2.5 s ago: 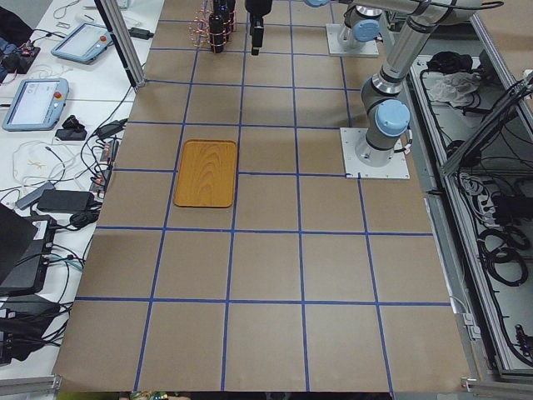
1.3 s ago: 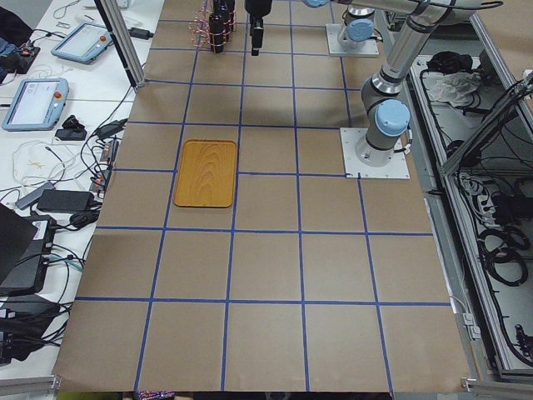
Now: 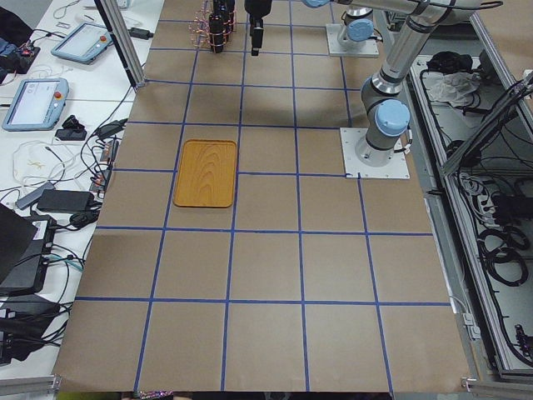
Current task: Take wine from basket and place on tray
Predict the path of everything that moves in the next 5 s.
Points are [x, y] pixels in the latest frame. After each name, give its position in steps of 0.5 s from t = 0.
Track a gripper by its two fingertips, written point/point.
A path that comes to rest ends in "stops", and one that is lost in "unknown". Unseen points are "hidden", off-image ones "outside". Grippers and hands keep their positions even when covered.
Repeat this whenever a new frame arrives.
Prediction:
dark wine bottle: [222, 21] [222, 21] [221, 12] [221, 3] [230, 1] [246, 10] [251, 32] [256, 54] [260, 75] [261, 79] [261, 79]
robot's right gripper: [222, 1]/outside [223, 1]/outside outside outside outside outside [256, 26]/[258, 21] [263, 50]/[265, 45] [261, 61]/[263, 56] [257, 62]/[260, 55] [244, 32]/[245, 19]

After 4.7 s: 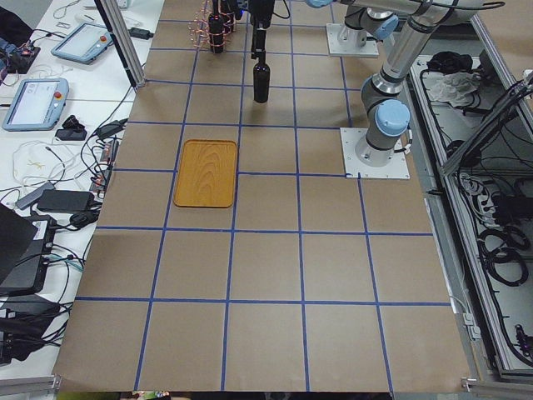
robot's left gripper: [258, 57]/[256, 39] [259, 58]/[258, 40] [258, 49]/[258, 33] [261, 49]/[263, 34] [261, 57]/[263, 43] [261, 60]/[262, 46] [261, 63]/[262, 49] [259, 64]/[261, 52] [262, 65]/[263, 57] stops
robot's right gripper: [255, 58]/[258, 47] [241, 13]/[241, 0] outside outside outside outside stops

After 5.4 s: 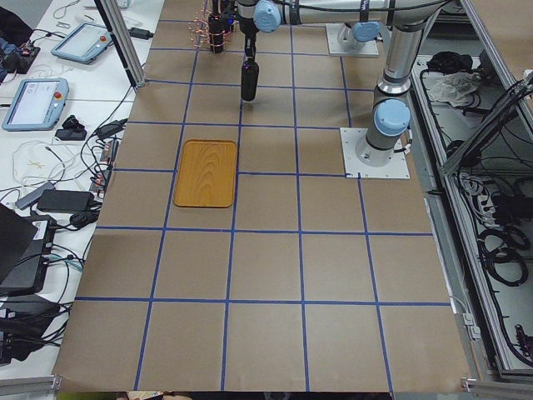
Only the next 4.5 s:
dark wine bottle: [250, 77] [225, 106] [208, 131] [207, 147] [205, 154] [203, 156] stops
robot's left gripper: [251, 62]/[252, 56] [223, 85]/[224, 79] [209, 124]/[211, 117] [208, 139]/[210, 132] [208, 140]/[210, 131] [206, 139]/[211, 119] [221, 101]/[224, 82] [235, 66]/[235, 48] [241, 48]/[240, 32] [240, 45]/[240, 29]

